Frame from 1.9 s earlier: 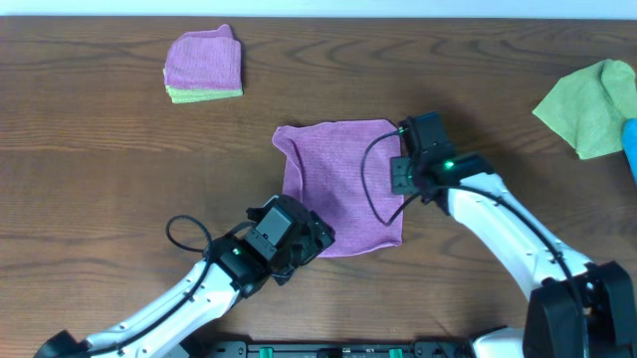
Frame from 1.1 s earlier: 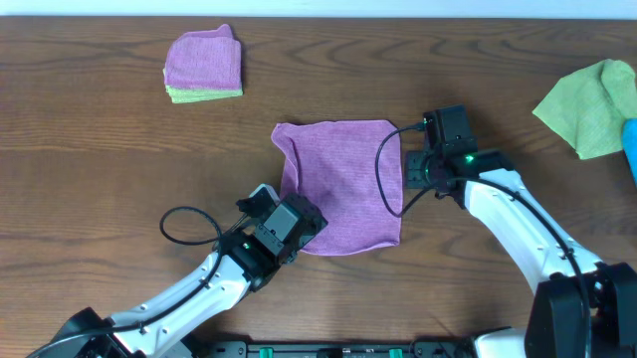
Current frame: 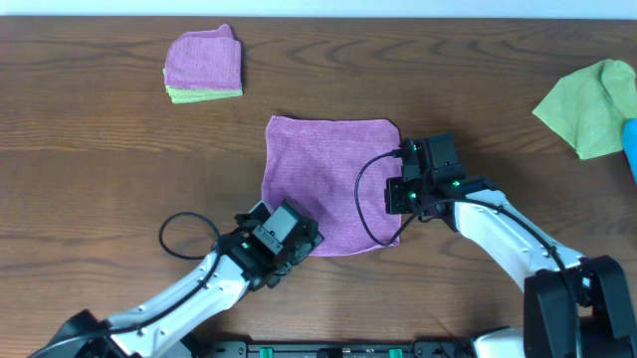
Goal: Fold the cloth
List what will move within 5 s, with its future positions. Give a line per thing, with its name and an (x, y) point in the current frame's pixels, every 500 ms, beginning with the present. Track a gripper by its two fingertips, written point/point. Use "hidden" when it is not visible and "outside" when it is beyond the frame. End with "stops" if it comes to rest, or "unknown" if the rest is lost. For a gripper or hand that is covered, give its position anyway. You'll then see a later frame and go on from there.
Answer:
robot's left gripper: (284, 262)/(316, 233) (241, 279)/(275, 247) (234, 257)/(275, 237) (237, 235)/(282, 227) (234, 231)/(280, 225) (233, 231)/(279, 224) (242, 232)/(288, 223) (250, 244)/(291, 225) (270, 238)/(286, 230) (277, 236)/(278, 236) (278, 236)/(279, 236)
robot's right gripper: (387, 195)/(388, 195) (372, 204)/(403, 202) (390, 251)/(419, 261) (403, 232)/(429, 251) (391, 221)/(412, 245) (378, 230)/(387, 246) (383, 238)/(390, 251) (384, 238)/(393, 251) (385, 238)/(393, 250) (390, 245)/(390, 245) (386, 234)/(386, 234)

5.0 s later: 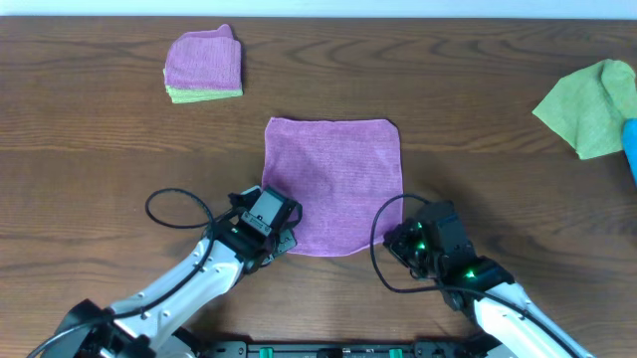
purple cloth: (331, 186) (329, 180) (324, 190) (322, 197) (321, 185) (320, 172) (322, 171) (322, 164) (322, 162) stops
robot's left gripper: (278, 237)/(279, 237) (267, 224)/(268, 224) (268, 237)/(268, 237) (280, 246)/(281, 246) (271, 219)/(272, 218) (273, 190)/(273, 189) (277, 185)/(277, 185) (264, 167)/(265, 166) (267, 156)/(267, 155) (262, 146)/(263, 146) (267, 136)/(268, 136)
robot's right gripper: (387, 236)/(387, 236) (382, 218)/(382, 218) (386, 227)/(386, 227) (383, 239)/(383, 239) (372, 212)/(372, 212) (384, 187)/(384, 187) (380, 180)/(380, 180) (391, 162)/(391, 162) (385, 155)/(385, 155) (381, 151)/(381, 151) (386, 145)/(386, 145)

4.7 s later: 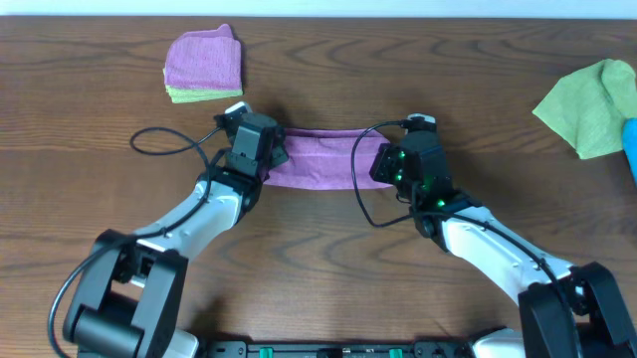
robot's left gripper: (266, 138)/(267, 138) (264, 136)/(265, 136) (257, 142)/(263, 139) (245, 145)/(268, 135) (234, 150)/(270, 136) (210, 146)/(251, 128) (230, 161)/(269, 142) (242, 180)/(277, 159) (238, 197)/(274, 175) stops
robot's right gripper: (383, 146)/(383, 146) (385, 145)/(385, 145) (375, 149)/(392, 154) (363, 143)/(403, 152) (363, 142)/(403, 151) (365, 151)/(406, 160) (363, 164)/(404, 169) (362, 164)/(403, 168) (352, 155)/(392, 157) (349, 160)/(388, 161) (352, 162)/(389, 160)

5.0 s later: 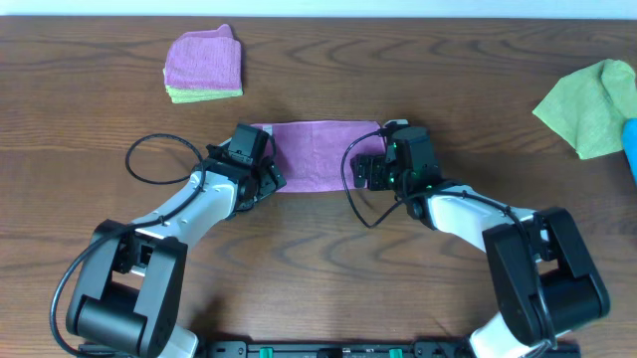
purple cloth: (317, 156) (315, 157) (312, 157) (301, 157) (294, 156) (290, 156) (288, 156) (284, 157) stops
robot's left gripper: (236, 200)/(273, 178) (237, 199)/(273, 178) (236, 198)/(273, 177) (225, 193)/(263, 171) (202, 200)/(243, 176) (192, 201)/(235, 178) (196, 205)/(238, 182) stops
robot's right gripper: (352, 162)/(389, 160) (366, 162)/(368, 162) (360, 152)/(360, 152) (336, 154)/(336, 154) (322, 152)/(322, 152) (315, 149)/(315, 149) (304, 148)/(304, 148) (290, 151)/(290, 151) (278, 156)/(278, 156) (270, 156)/(270, 156) (242, 167)/(283, 150)

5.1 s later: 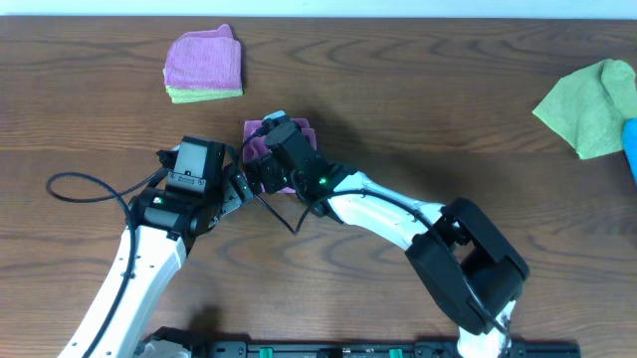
robot's left gripper: (196, 205)/(239, 182) (196, 205)/(239, 182) (196, 204)/(239, 182) (187, 203)/(232, 181) (224, 200)/(270, 184) (224, 197)/(271, 185) (229, 193)/(275, 182) (230, 192)/(276, 181) (230, 189)/(278, 184) (238, 196)/(284, 191) (266, 196)/(309, 182)
robot's right gripper: (242, 167)/(283, 151) (251, 176)/(292, 162) (253, 181)/(294, 167) (257, 165)/(302, 151) (380, 156)/(436, 158) (495, 219)/(562, 231) (523, 238)/(584, 267) (527, 236)/(585, 268) (565, 251)/(615, 297) (547, 263)/(593, 308) (539, 265)/(584, 308)

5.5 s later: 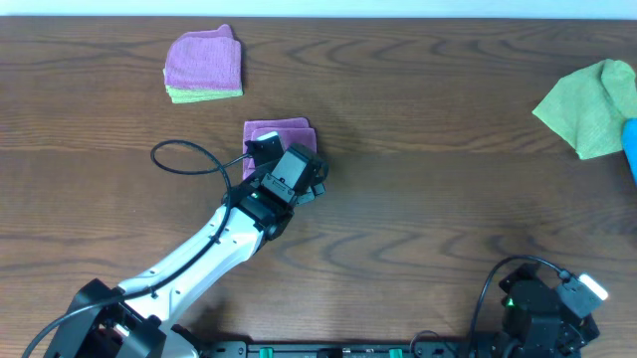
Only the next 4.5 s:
purple cloth: (280, 156) (280, 156) (280, 156) (280, 156) (280, 156) (281, 153) (286, 138) (289, 135) (244, 96) (196, 55)
robot's left gripper: (266, 185)/(309, 170) (277, 168)/(319, 150) (291, 206)/(307, 167) (269, 221)/(278, 183) (270, 211)/(274, 172) (268, 190)/(266, 153) (276, 166)/(276, 165) (281, 145)/(281, 144) (248, 114)/(248, 113) (203, 33)/(203, 32)

